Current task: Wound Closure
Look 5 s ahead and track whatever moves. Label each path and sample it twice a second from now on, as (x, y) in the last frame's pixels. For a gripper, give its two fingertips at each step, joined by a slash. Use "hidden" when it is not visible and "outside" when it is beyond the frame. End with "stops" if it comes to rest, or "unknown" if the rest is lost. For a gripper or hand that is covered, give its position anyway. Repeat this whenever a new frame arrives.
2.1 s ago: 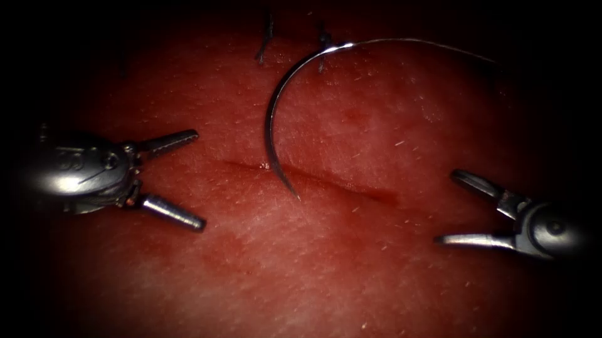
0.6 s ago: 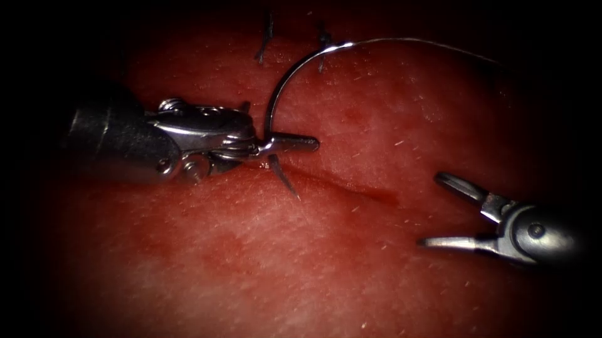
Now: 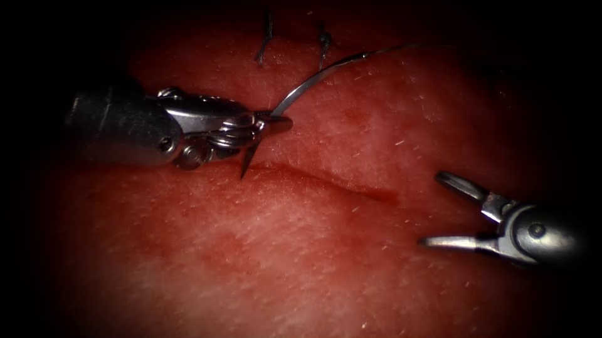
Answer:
curved suture needle: (285, 103) (310, 127) (325, 143) (324, 146) (321, 148) (327, 136) (339, 101) (317, 89) (296, 103) (291, 101) (280, 109)
suture thread: (404, 47) (444, 63) (468, 75) (468, 77) (467, 84) (438, 140) (373, 223) (320, 222) (284, 232) (272, 231) (260, 235)
left gripper: (282, 118)/(292, 124) (310, 132)/(325, 142) (328, 140)/(345, 153) (330, 141)/(346, 154) (329, 140)/(350, 162) (279, 131)/(313, 196) (192, 128)/(233, 247) (253, 180)/(278, 272) (282, 215)/(299, 304) (274, 220)/(289, 306) (266, 223)/(281, 300)
right gripper: (436, 177)/(420, 243) (422, 114)/(394, 167) (392, 68)/(356, 116) (358, 59)/(320, 109) (347, 69)/(318, 109) (333, 69)/(321, 94) (336, 41)/(326, 69) (308, 35)/(297, 62) (281, 53)/(273, 77) (274, 52)/(267, 75) (264, 59)/(259, 82)

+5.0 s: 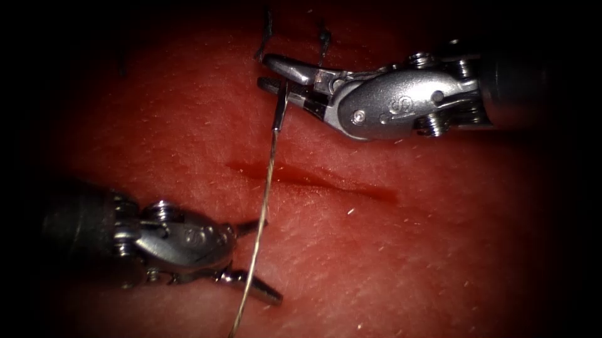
curved suture needle: (280, 109) (256, 170) (269, 190) (284, 179) (295, 157) (306, 136) (314, 121) (316, 101) (306, 78) (291, 79) (279, 91)
suture thread: (260, 235) (242, 270) (250, 279) (262, 273) (274, 262) (287, 251) (296, 244) (311, 234) (281, 207) (202, 171) (176, 113)
left gripper: (266, 223)/(281, 300) (229, 199)/(245, 287) (215, 190)/(228, 281) (223, 191)/(238, 281) (239, 195)/(255, 282) (254, 198)/(272, 284) (261, 200)/(280, 285) (261, 201)/(281, 286) (262, 203)/(281, 288) (264, 205)/(282, 292) (263, 206)/(281, 293)
right gripper: (264, 59)/(259, 82) (242, 125)/(238, 144) (256, 148)/(250, 165) (269, 139)/(262, 157) (278, 115)/(271, 134) (288, 92)/(280, 112) (296, 77)/(286, 98) (299, 60)/(289, 81) (293, 34)/(287, 51) (278, 29)/(273, 42) (260, 44)/(255, 56)

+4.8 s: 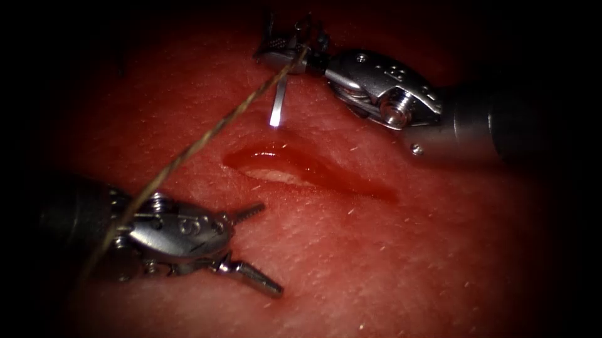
curved suture needle: (281, 91) (276, 90) (274, 100) (278, 152) (284, 149) (286, 133) (285, 140) (285, 175) (281, 176) (279, 174) (268, 211)
suture thread: (183, 158) (164, 46) (165, 19) (169, 32) (185, 56) (184, 51) (198, 17) (240, 15) (293, 42) (305, 54) (269, 66)
left gripper: (264, 207)/(282, 293) (261, 205)/(278, 294) (260, 205)/(277, 293) (258, 206)/(274, 295) (255, 202)/(271, 291) (255, 203)/(270, 291) (253, 205)/(268, 293) (259, 203)/(264, 295) (287, 181)/(278, 271) (300, 189)/(297, 220) (295, 231)/(295, 254)
right gripper: (263, 44)/(258, 56) (256, 45)/(250, 55) (248, 65)/(245, 71) (245, 121)/(242, 128) (264, 100)/(256, 121) (270, 55)/(260, 79) (261, 67)/(255, 81) (268, 93)/(264, 106) (326, 74)/(322, 91) (339, 81)/(336, 97) (351, 115)/(348, 123)

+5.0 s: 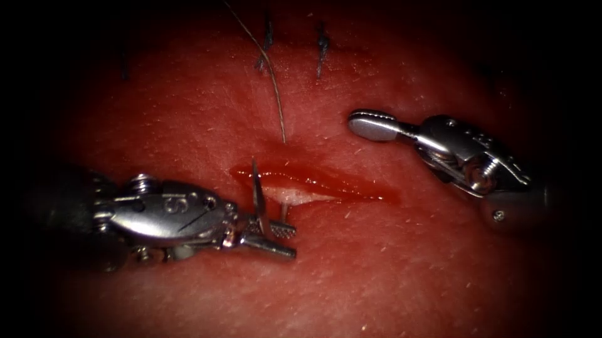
curved suture needle: (268, 211) (259, 250) (273, 125) (307, 85) (330, 121) (338, 149) (352, 163) (355, 168) (359, 173) (346, 163) (331, 154)
suture thread: (269, 66) (269, 83) (282, 81) (291, 80) (293, 91) (293, 100) (293, 103) (293, 104) (293, 105) (292, 100) (292, 95)
left gripper: (295, 231)/(295, 254) (294, 274)/(292, 305) (313, 143)/(312, 177) (342, 114)/(341, 144) (359, 161)/(357, 184) (366, 190)/(364, 211) (379, 202)/(376, 226) (373, 191)/(366, 231) (368, 181)/(356, 237) (306, 182)/(300, 211) (269, 176)/(269, 184)
right gripper: (351, 115)/(348, 123) (330, 190)/(327, 198) (341, 180)/(339, 189) (363, 145)/(370, 161) (354, 116)/(363, 131) (338, 126)/(339, 140) (353, 148)/(353, 164) (339, 144)/(338, 156) (325, 139)/(324, 147) (315, 114)/(312, 126) (307, 91)/(303, 109)

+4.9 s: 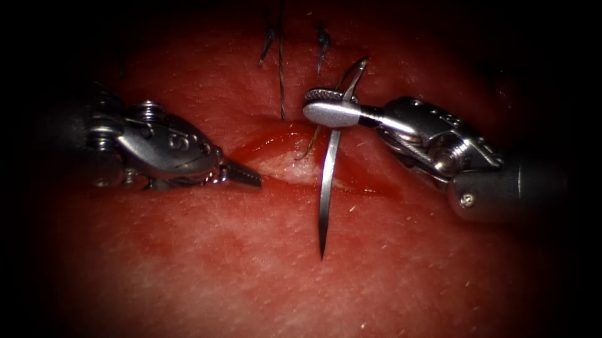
curved suture needle: (332, 155) (329, 150) (319, 131) (304, 122) (294, 128) (286, 139) (281, 144) (277, 151) (275, 156) (273, 158) (272, 161)
suture thread: (292, 96) (292, 92) (289, 83) (287, 80) (287, 78) (287, 76) (287, 75) (286, 78) stops
left gripper: (261, 177)/(261, 185) (304, 170)/(303, 178) (279, 181)/(277, 187) (277, 193)/(274, 199) (271, 211)/(269, 225) (264, 231)/(265, 254) (258, 247)/(259, 274) (254, 257)/(256, 284) (252, 263)/(254, 289) (249, 267)/(251, 294) (247, 271)/(248, 299)
right gripper: (306, 94)/(303, 111) (311, 82)/(306, 102) (299, 59)/(293, 81) (287, 47)/(281, 71) (279, 55)/(273, 78) (273, 67)/(266, 89) (269, 71)/(263, 92) (266, 77)/(259, 97) (262, 83)/(255, 102) (258, 86)/(251, 105) (254, 90)/(247, 109)

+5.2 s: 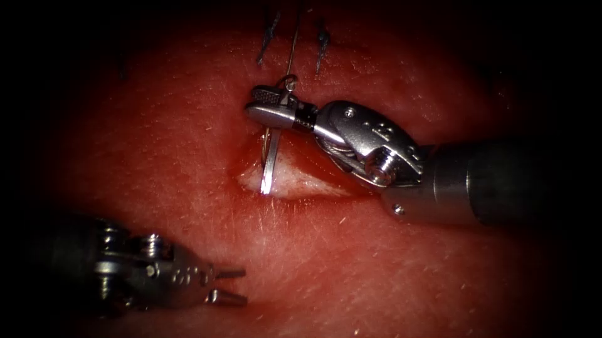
curved suture needle: (271, 161) (271, 161) (266, 170) (264, 178) (264, 183) (260, 204) (262, 208) (267, 191) (262, 207) (251, 245) (218, 263)
suture thread: (286, 83) (286, 72) (281, 68) (279, 73) (277, 78) (276, 83) (283, 61) (287, 54) (293, 58) (300, 69) (307, 70)
left gripper: (245, 273)/(247, 301) (245, 275)/(247, 305) (244, 280)/(245, 309) (242, 285)/(243, 314) (241, 290)/(241, 318) (240, 290)/(241, 318) (225, 267)/(226, 313) (264, 238)/(264, 292) (275, 241)/(272, 289) (266, 265)/(260, 297) (234, 268)/(224, 288)
right gripper: (252, 91)/(245, 110) (250, 104)/(243, 118) (240, 122)/(234, 133) (235, 138)/(232, 146) (233, 151)/(231, 156) (227, 177)/(225, 182) (235, 158)/(245, 161) (274, 146)/(286, 150) (285, 178)/(294, 184) (277, 238)/(281, 248) (271, 268)/(273, 285)

